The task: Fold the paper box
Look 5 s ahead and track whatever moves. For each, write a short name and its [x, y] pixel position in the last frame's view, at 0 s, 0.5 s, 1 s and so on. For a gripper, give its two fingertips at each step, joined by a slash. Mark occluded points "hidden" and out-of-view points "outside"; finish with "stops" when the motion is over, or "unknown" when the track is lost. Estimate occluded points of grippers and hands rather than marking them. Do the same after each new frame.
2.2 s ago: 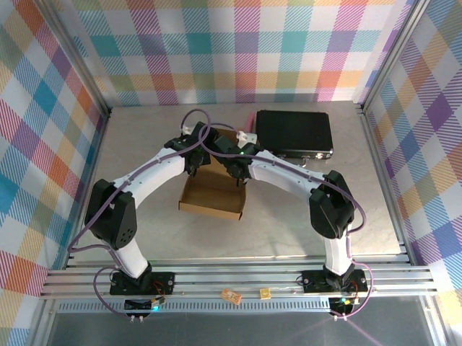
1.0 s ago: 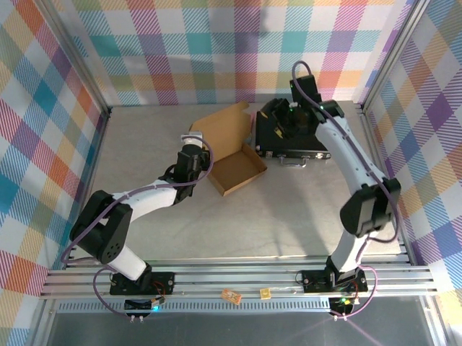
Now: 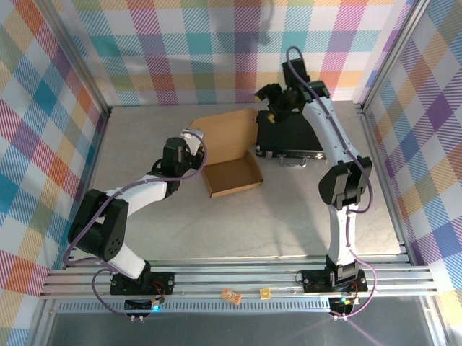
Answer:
brown cardboard box: [228, 153] [221, 157] [215, 161] [208, 165] [215, 160] [218, 164] [221, 167] [221, 165] [224, 170] [220, 167] [217, 163]
robot's left gripper: [198, 145]/[198, 145] [187, 148]/[187, 148] [188, 151]/[188, 151] [185, 148]/[185, 148] [189, 144]/[189, 144] [189, 144]/[189, 144] [183, 144]/[196, 143] [154, 145]/[164, 127] [175, 157]/[175, 137] [187, 164]/[184, 144] [181, 153]/[177, 134]
robot's right gripper: [259, 100]/[269, 115] [268, 127]/[272, 130] [253, 146]/[259, 151] [236, 133]/[243, 150] [230, 117]/[230, 135] [229, 121]/[229, 133] [230, 131]/[230, 132] [229, 125]/[229, 125] [230, 131]/[230, 131] [228, 130]/[228, 130] [220, 119]/[220, 119]

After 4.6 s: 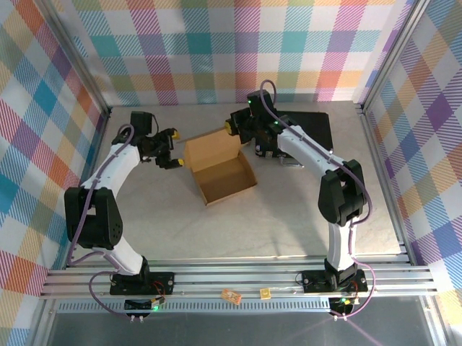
robot's left gripper: [182, 160]/[179, 140] [182, 153]/[177, 134] [187, 156]/[181, 136] [186, 156]/[179, 135] [189, 157]/[185, 130] [200, 145]/[198, 130] [198, 134]/[198, 134] [191, 132]/[191, 131] [195, 136]/[195, 136] stops
robot's right gripper: [227, 126]/[227, 126] [221, 123]/[221, 123] [220, 124]/[220, 124] [219, 120]/[219, 120] [225, 120]/[225, 120] [228, 122]/[228, 122] [228, 124]/[230, 133] [271, 107]/[278, 126] [247, 123]/[254, 137] [242, 133]/[249, 149] [238, 130]/[244, 148]

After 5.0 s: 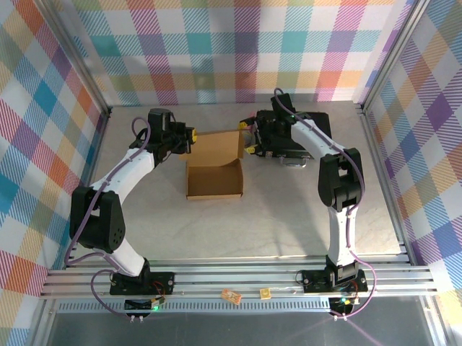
brown cardboard box: [214, 164] [215, 159] [214, 156] [213, 155] [214, 157] [214, 158] [214, 157] [215, 157] [215, 156] stops
robot's left gripper: [196, 134]/[196, 134] [197, 129]/[197, 129] [199, 128]/[199, 127] [200, 128]/[200, 127] [204, 140]/[203, 122] [171, 147]/[173, 125] [175, 152]/[176, 137] [179, 146]/[182, 129] [171, 143]/[173, 128] [185, 145]/[186, 130] [189, 141]/[189, 128]
robot's right gripper: [238, 130]/[244, 148] [234, 125]/[240, 143] [234, 129]/[238, 141] [235, 134]/[237, 139] [236, 136]/[237, 139] [235, 137]/[236, 139] [236, 135]/[236, 136] [236, 135]/[236, 135] stops

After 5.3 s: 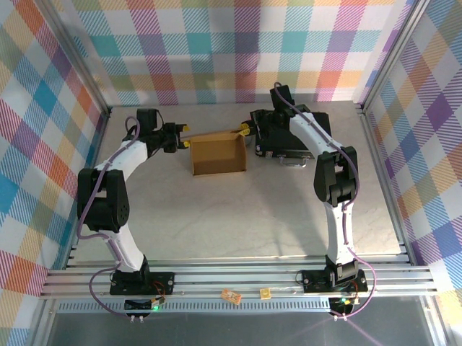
brown cardboard box: [218, 152] [219, 157] [220, 162] [219, 167] [219, 173] stops
robot's left gripper: [191, 140]/[190, 131] [192, 146]/[192, 139] [192, 159]/[193, 153] [189, 168]/[191, 163] [182, 175]/[188, 166] [191, 184]/[196, 177] [191, 186]/[196, 181] [191, 185]/[195, 181] [191, 184]/[195, 180] stops
robot's right gripper: [239, 131]/[239, 132] [240, 134]/[240, 135] [239, 146]/[239, 146] [237, 153]/[238, 153] [237, 157]/[238, 158] [238, 159]/[238, 159] [241, 161]/[249, 165] [241, 165]/[253, 169] [234, 162]/[245, 165] [235, 164]/[240, 164] [236, 165]/[239, 165]

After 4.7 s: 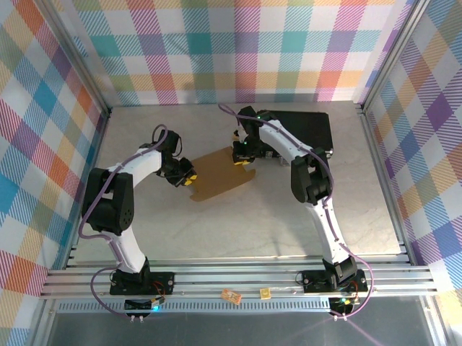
robot's left gripper: [192, 181]/[194, 179] [186, 182]/[192, 178] [176, 181]/[182, 176] [182, 183]/[187, 180] [182, 184]/[188, 180] [181, 186]/[188, 182] [184, 186]/[187, 184] stops
robot's right gripper: [236, 164]/[239, 164] [235, 166]/[237, 166] [234, 167]/[237, 167] [234, 167]/[237, 167] [235, 167]/[237, 167] [235, 168]/[236, 168] [235, 168]/[236, 168] [235, 168]/[236, 168] [234, 167]/[243, 167] [249, 168]/[260, 168] [242, 169]/[257, 172]

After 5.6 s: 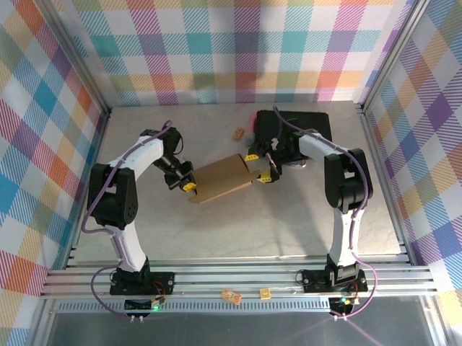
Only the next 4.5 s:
brown cardboard box: [222, 178] [225, 176] [229, 172] [231, 174] [237, 185] [238, 189] [238, 190] [235, 196] [228, 204] [222, 203]
robot's left gripper: [193, 189]/[193, 189] [196, 188]/[197, 187] [181, 177]/[192, 169] [189, 155]/[203, 158] [221, 176]/[230, 196] [230, 185]/[235, 206] [230, 187]/[234, 201] [229, 192]/[231, 202] [218, 201]/[220, 210] [214, 200]/[216, 209]
robot's right gripper: [246, 161]/[256, 178] [241, 165]/[246, 176] [244, 163]/[248, 171] [250, 163]/[253, 172] [257, 177]/[262, 187] [258, 179]/[262, 189] [258, 182]/[262, 191] [259, 168]/[270, 189] [285, 150]/[292, 154] [258, 183]/[263, 175]

